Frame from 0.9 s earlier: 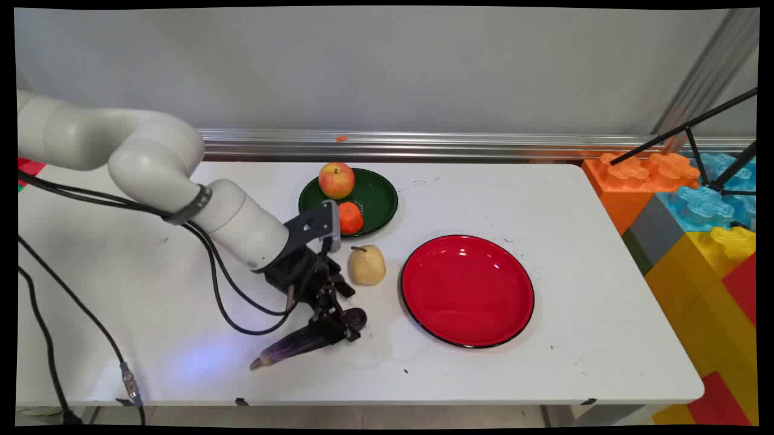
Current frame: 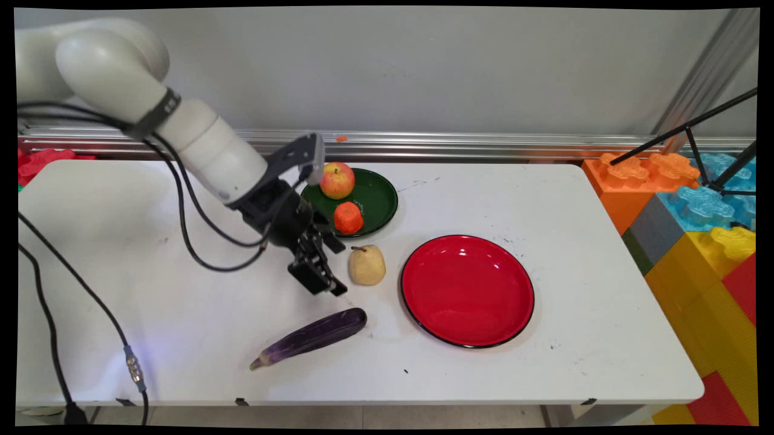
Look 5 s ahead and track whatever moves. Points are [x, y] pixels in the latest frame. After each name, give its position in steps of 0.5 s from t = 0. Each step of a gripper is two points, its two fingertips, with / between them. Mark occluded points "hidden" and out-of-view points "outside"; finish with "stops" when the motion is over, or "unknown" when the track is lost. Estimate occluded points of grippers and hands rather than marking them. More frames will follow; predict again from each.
black robot gripper: [342, 291]/[341, 249] [330, 258]/[331, 219] [317, 224]/[322, 190] [318, 204]/[323, 173] [333, 204]/[330, 181] [344, 211]/[339, 190] [355, 218]/[347, 198] [360, 223]/[352, 204] [360, 226]/[352, 206] [357, 225]/[353, 209] [362, 217]/[357, 203]

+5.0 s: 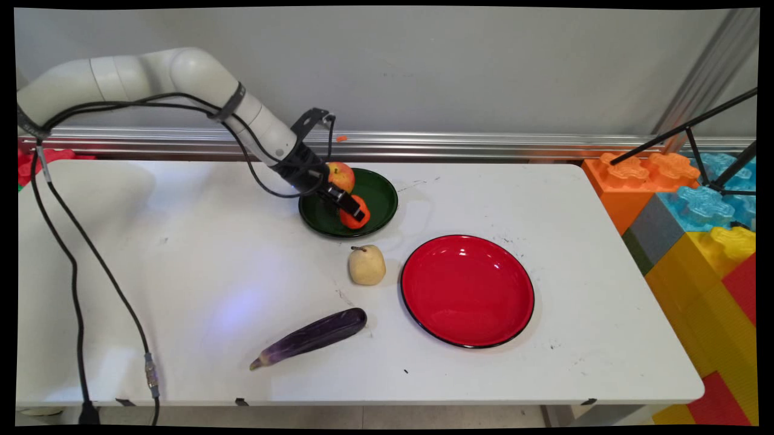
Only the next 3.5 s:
orange tangerine: [353, 213] [350, 183] [319, 181] [294, 210] [293, 244] [305, 265] [311, 276] [314, 281]
black robot gripper: [362, 217]/[357, 203] [356, 190]/[353, 175] [321, 191]/[322, 173] [292, 221]/[295, 199] [290, 256]/[293, 231] [301, 277]/[305, 251] [307, 289]/[310, 263] [308, 296]/[314, 266]

